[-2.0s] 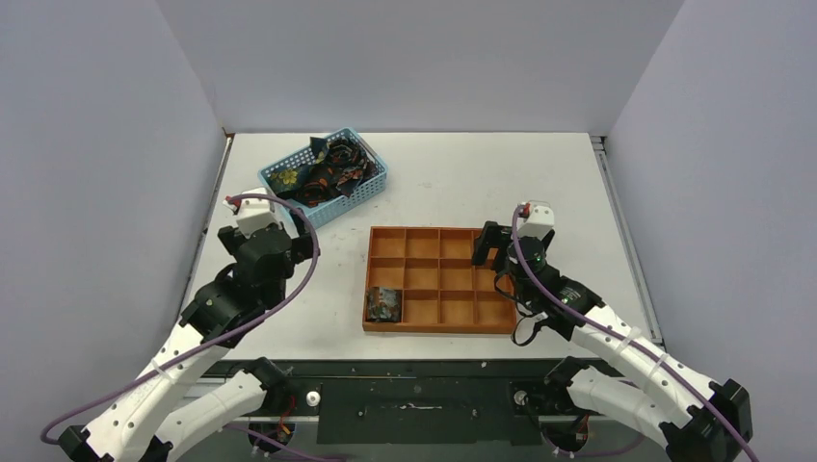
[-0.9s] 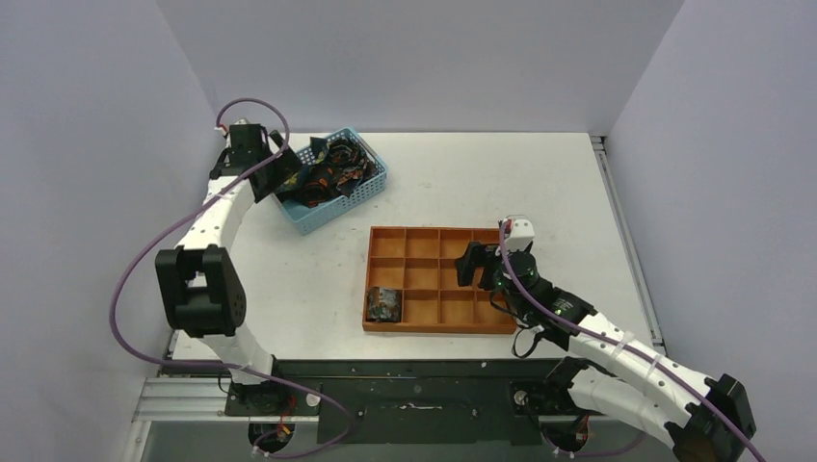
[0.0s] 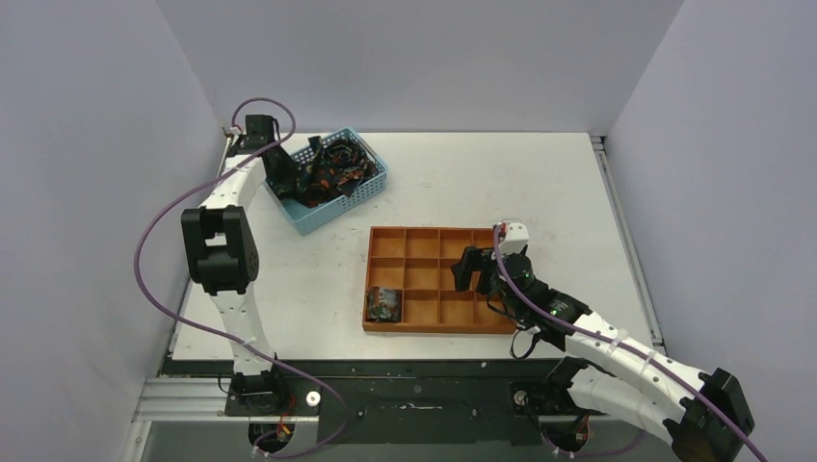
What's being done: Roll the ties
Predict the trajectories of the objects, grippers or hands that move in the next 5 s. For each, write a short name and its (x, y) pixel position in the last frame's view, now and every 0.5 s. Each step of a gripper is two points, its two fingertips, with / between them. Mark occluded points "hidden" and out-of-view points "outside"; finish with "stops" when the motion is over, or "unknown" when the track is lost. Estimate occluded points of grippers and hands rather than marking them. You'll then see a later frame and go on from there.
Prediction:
blue tie with yellow flowers: (297, 174) (289, 118) (306, 202) (304, 217) (309, 215) (304, 218) (299, 221) (299, 222) (307, 218) (315, 214) (323, 209)
orange wooden compartment tray: (439, 280) (439, 280) (440, 277) (457, 235) (466, 183) (467, 178) (467, 172) stops
rolled grey patterned tie: (383, 304) (383, 304) (384, 302) (407, 258) (421, 200) (421, 191) (420, 182) (420, 176) hidden hidden hidden
robot's left gripper: (297, 174)/(297, 174) (255, 111)/(255, 111) (266, 203)/(266, 203) (280, 211)/(280, 211) (293, 199)/(293, 199) (308, 164)/(308, 164) (286, 153)/(286, 153) (302, 125)/(302, 125) (317, 126)/(317, 126) (320, 131)/(320, 131) (312, 137)/(312, 137)
robot's right gripper: (453, 267)/(484, 264) (440, 262)/(473, 259) (424, 280)/(451, 275) (451, 224)/(457, 225) (459, 157)/(484, 165) (451, 120)/(480, 132) (438, 218)/(455, 198) (359, 323)/(372, 279) (338, 269)/(369, 235) (335, 252)/(372, 216) (311, 233)/(325, 220)

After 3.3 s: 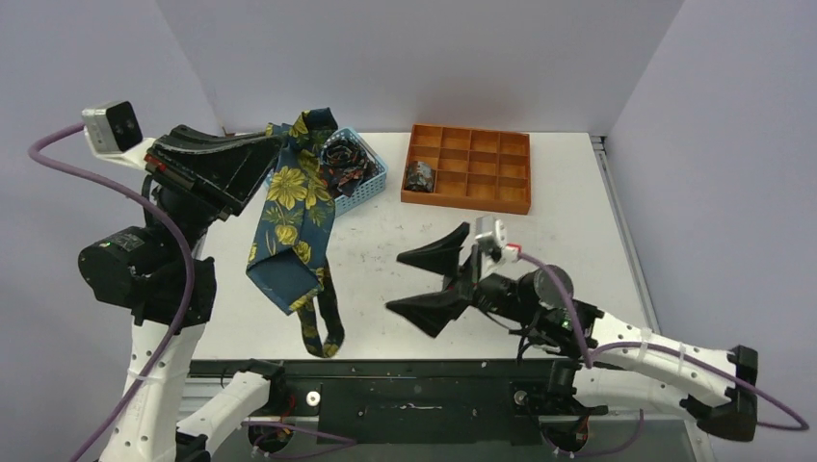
blue tie with yellow flowers: (296, 223) (304, 219) (312, 215) (320, 211) (328, 207) (337, 203) (345, 198) (353, 194) (361, 190) (369, 186) (377, 182)
robot's left gripper: (286, 130)/(286, 130) (314, 126)/(314, 126) (319, 129)/(319, 129) (316, 134)/(316, 134) (288, 178)/(284, 184) (290, 219)/(298, 223) (276, 233)/(298, 233) (371, 246)/(359, 271) (361, 261)/(342, 295) (370, 250)/(362, 275) (351, 252)/(361, 288)
robot's right gripper: (390, 301)/(398, 259) (349, 283)/(377, 247) (340, 260)/(375, 225) (305, 252)/(343, 213) (373, 209)/(374, 209) (422, 195)/(423, 194) (408, 228)/(409, 227) (401, 242)/(401, 241) (385, 224)/(385, 223) (375, 231)/(375, 230) (395, 235)/(394, 233)

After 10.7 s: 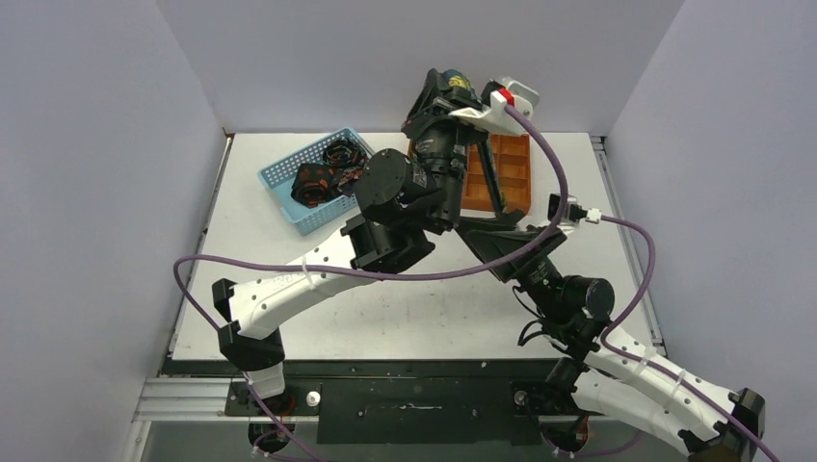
blue tie with yellow flowers: (470, 134) (471, 139) (473, 144) (475, 148) (476, 153) (478, 158) (480, 163) (481, 167) (483, 172) (485, 177) (486, 182)
robot's left gripper: (431, 68)/(431, 68) (432, 65)/(432, 65) (445, 74)/(445, 74) (454, 81)/(454, 81) (472, 98)/(472, 98) (455, 85)/(455, 85) (466, 84)/(466, 84) (486, 100)/(486, 100) (487, 112)/(487, 112) (478, 108)/(478, 108) (481, 114)/(481, 114)
robot's right gripper: (471, 231)/(454, 218) (490, 198)/(468, 204) (493, 197)/(467, 205) (505, 188)/(478, 197) (508, 173)/(481, 186) (543, 184)/(508, 190) (490, 190)/(463, 202) (512, 179)/(481, 190) (530, 175)/(499, 185) (537, 177)/(508, 184) (542, 181)/(515, 188)

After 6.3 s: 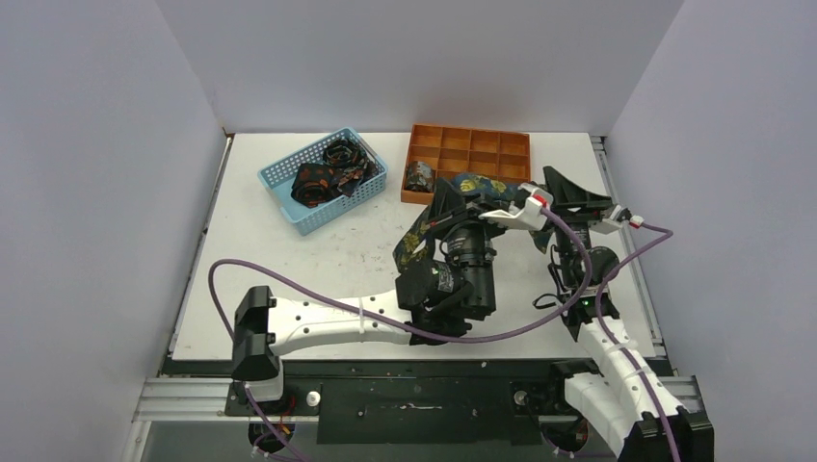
blue tie with yellow flowers: (454, 205) (452, 212) (470, 235) (465, 272) (457, 263) (474, 296) (481, 298) (485, 300) stops
robot's left gripper: (440, 177)/(440, 177) (412, 199)/(412, 199) (404, 223)/(404, 223) (401, 253)/(403, 253) (380, 239)/(380, 240) (389, 256)/(407, 268) (410, 277)/(438, 299) (374, 281)/(411, 298) (332, 272)/(372, 273) (332, 289)/(360, 284) (330, 299)/(355, 292)
robot's right gripper: (547, 169)/(533, 181) (526, 174)/(524, 179) (537, 191)/(538, 192) (521, 251)/(522, 251) (508, 254)/(509, 254) (522, 271)/(523, 272) (537, 271)/(539, 272) (531, 256)/(554, 279) (520, 261)/(540, 276) (418, 275)/(441, 271) (412, 272)/(430, 262)

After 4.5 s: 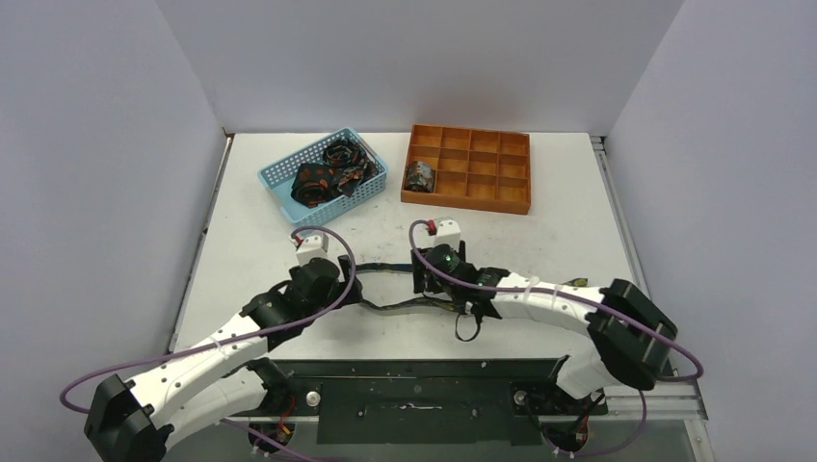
robot's left gripper: (332, 290)/(359, 285) (330, 299)/(355, 292) (329, 303)/(351, 296) (318, 302)/(340, 291) (326, 307)/(349, 296) (334, 309)/(355, 299) (332, 312)/(353, 302) (330, 310)/(351, 300) (327, 311)/(348, 301) stops
robot's right gripper: (416, 274)/(439, 270) (412, 272)/(428, 263) (412, 279)/(413, 279) (407, 319)/(433, 296) (440, 309)/(472, 303) (437, 330)/(448, 325) (442, 325)/(442, 325) (433, 327)/(447, 322) (440, 322)/(441, 322) (448, 298)/(448, 298) (454, 306)/(455, 306)

